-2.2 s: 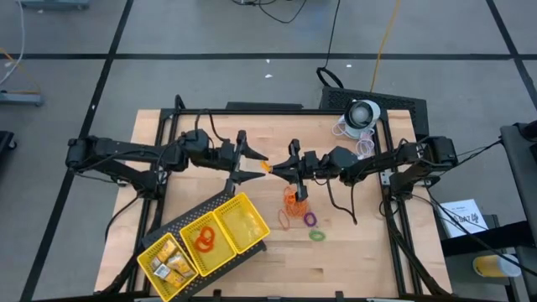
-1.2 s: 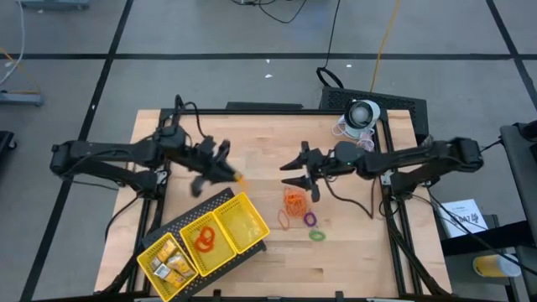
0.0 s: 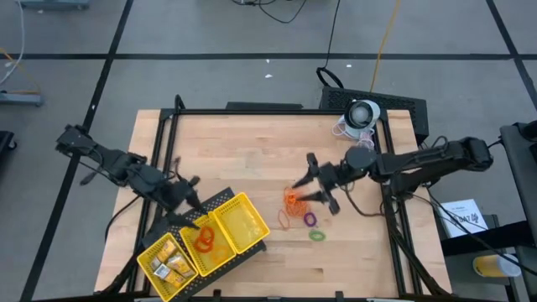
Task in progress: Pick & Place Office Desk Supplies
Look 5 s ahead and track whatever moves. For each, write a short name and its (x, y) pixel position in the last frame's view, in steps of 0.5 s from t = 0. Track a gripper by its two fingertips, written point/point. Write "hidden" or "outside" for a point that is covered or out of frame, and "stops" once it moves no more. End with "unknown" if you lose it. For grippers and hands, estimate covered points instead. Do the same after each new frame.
purple spiral hair tie: (310, 219) (310, 219) (310, 219) (315, 220) (311, 208) (293, 179) (280, 163) (265, 163) (264, 164) (244, 176) (226, 191)
robot's left gripper: (208, 215)/(199, 228) (208, 174)/(205, 188) (219, 165)/(221, 176) (223, 166)/(225, 178) (224, 165)/(225, 178) (230, 158)/(232, 171) (250, 155)/(252, 168) (267, 159)/(268, 173) (268, 163)/(268, 169) (262, 163)/(262, 165) (219, 196)/(218, 197)
robot's right gripper: (296, 199)/(292, 188) (304, 223)/(302, 213) (312, 216)/(313, 208) (313, 217)/(313, 212) (313, 208)/(313, 208) (293, 172)/(293, 172) (281, 158)/(281, 158) (267, 159)/(267, 159) (266, 161)/(266, 161) (269, 168)/(270, 161) (288, 169)/(290, 159)

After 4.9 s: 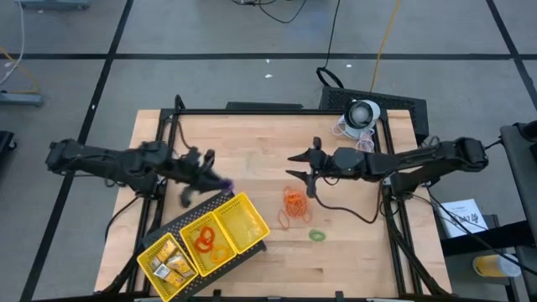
purple spiral hair tie: (227, 186) (220, 210) (213, 234) (212, 237) (211, 235) stops
robot's left gripper: (229, 186)/(229, 187) (209, 219)/(209, 220) (212, 244)/(211, 246) (216, 238)/(209, 246) (211, 235)/(204, 244) (204, 238)/(199, 246) (205, 233)/(202, 241) (206, 234)/(200, 242) (200, 194)/(195, 205) (201, 164)/(203, 173) (206, 167)/(208, 176)
robot's right gripper: (286, 170)/(288, 160) (294, 170)/(296, 160) (306, 164)/(309, 156) (309, 162)/(311, 154) (309, 163)/(311, 155) (309, 163)/(311, 156) (309, 164)/(311, 156) (309, 164)/(311, 156) (315, 208)/(311, 199) (310, 224)/(309, 215) (315, 236)/(314, 229)

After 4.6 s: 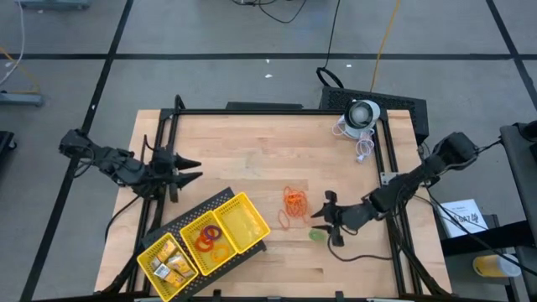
green spiral hair tie: (317, 236) (318, 234) (318, 233) (318, 219) (308, 195) (294, 176) (283, 173) (273, 176) (273, 177) (273, 179) (267, 182)
robot's left gripper: (202, 164)/(204, 174) (206, 167)/(208, 176) (206, 167)/(208, 176) (206, 167)/(208, 176) (207, 165)/(209, 175) (218, 164)/(221, 174) (244, 160)/(247, 179) (260, 158)/(263, 176) (276, 166)/(276, 182) (276, 176)/(276, 179) (269, 179)/(269, 181)
robot's right gripper: (312, 227)/(312, 218) (317, 235)/(316, 228) (323, 230)/(322, 226) (319, 217)/(319, 216) (308, 193)/(308, 192) (293, 175)/(293, 175) (274, 176)/(274, 175) (271, 175)/(271, 175) (271, 177)/(271, 177) (270, 178)/(270, 178) (277, 181)/(276, 172)

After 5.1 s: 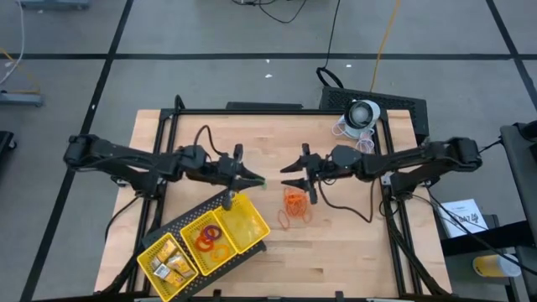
green spiral hair tie: (263, 183) (213, 221) (204, 249) stops
robot's left gripper: (264, 181)/(264, 182) (217, 217)/(216, 219) (207, 244)/(203, 249) (211, 232)/(200, 245) (186, 173)/(179, 189) (192, 176)/(187, 192) (197, 179)/(192, 195) (205, 170)/(205, 185) (209, 170)/(208, 184) stops
robot's right gripper: (281, 180)/(280, 171) (293, 175)/(293, 166) (296, 176)/(296, 167) (295, 175)/(296, 166) (295, 175)/(296, 167) (296, 175)/(296, 167) (295, 175)/(296, 167) (295, 175)/(296, 167) (297, 187)/(296, 178) (295, 202)/(295, 194) (290, 210)/(290, 203)

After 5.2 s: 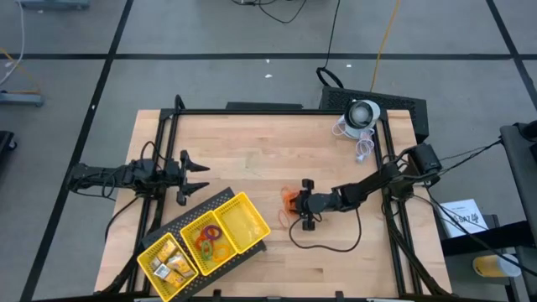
orange rubber band: (293, 202) (291, 201) (288, 196) (278, 203) (268, 209) (251, 224) (250, 223) (253, 220) (246, 224) stops
robot's right gripper: (290, 209)/(290, 202) (289, 205)/(289, 204) (286, 198)/(286, 198) (280, 197)/(280, 197) (267, 211)/(267, 211) (250, 227)/(250, 227) (253, 234)/(247, 222) (261, 231)/(254, 215) (265, 232)/(258, 216) (303, 209)/(305, 195) (308, 212)/(310, 202)

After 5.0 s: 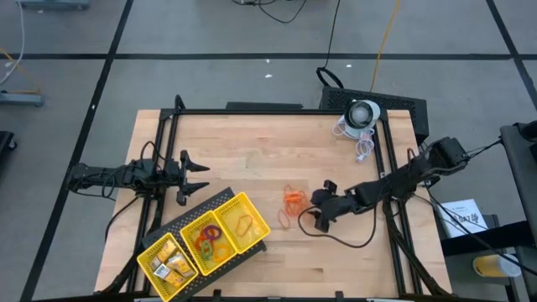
orange rubber band: (308, 216) (308, 216) (309, 216) (310, 216) (297, 210) (288, 210) (276, 215) (263, 221) (250, 227) (242, 231) (242, 231)
robot's right gripper: (308, 212)/(310, 202) (309, 212)/(311, 203) (310, 210)/(311, 208) (309, 210)/(309, 210) (292, 206)/(292, 206) (284, 207)/(284, 207) (269, 208)/(269, 208) (243, 222)/(243, 222) (241, 222)/(240, 219) (245, 228)/(239, 215) (275, 201)/(274, 189)

